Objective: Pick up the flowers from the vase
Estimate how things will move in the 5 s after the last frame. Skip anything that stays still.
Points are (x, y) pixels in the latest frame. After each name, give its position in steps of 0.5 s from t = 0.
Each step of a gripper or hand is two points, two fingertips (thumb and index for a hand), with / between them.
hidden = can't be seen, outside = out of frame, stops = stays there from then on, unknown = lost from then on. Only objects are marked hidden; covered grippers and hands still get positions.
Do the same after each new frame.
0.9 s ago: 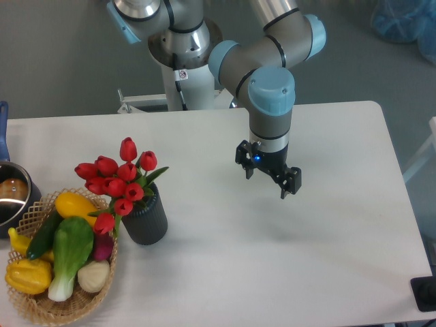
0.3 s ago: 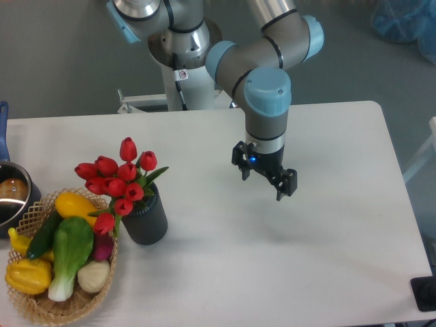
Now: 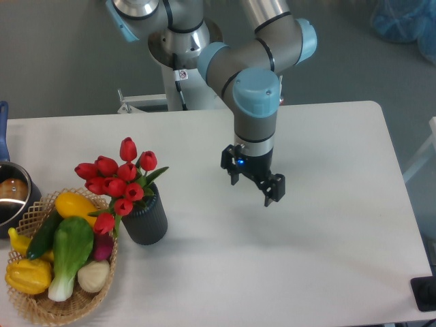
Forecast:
red tulip bouquet: (121, 185) (121, 185) (121, 185) (121, 185) (121, 185) (121, 187) (120, 188) (118, 172) (118, 158) (118, 144) (123, 129)
gripper: (266, 203)/(235, 183) (237, 211)/(209, 189) (194, 198)/(168, 173) (163, 186)/(137, 158) (157, 195)/(130, 164) (139, 199)/(133, 190) (136, 192)/(136, 192) (135, 175)/(135, 175) (136, 166)/(136, 166) (133, 150)/(133, 150) (141, 137)/(141, 137)

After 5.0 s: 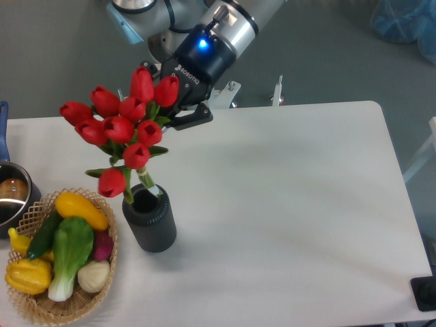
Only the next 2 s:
red tulip bouquet: (123, 129) (202, 144) (279, 189) (295, 208) (290, 219)
dark ribbed cylindrical vase: (149, 217) (149, 217) (149, 217) (173, 217) (187, 230)
human hand: outside outside (173, 260)/(133, 238) (194, 245)/(153, 226) (186, 288)/(149, 255)
gripper: (141, 137)/(141, 137) (218, 148)/(218, 148) (283, 179)/(283, 179) (299, 192)/(299, 192) (300, 197)/(300, 197)

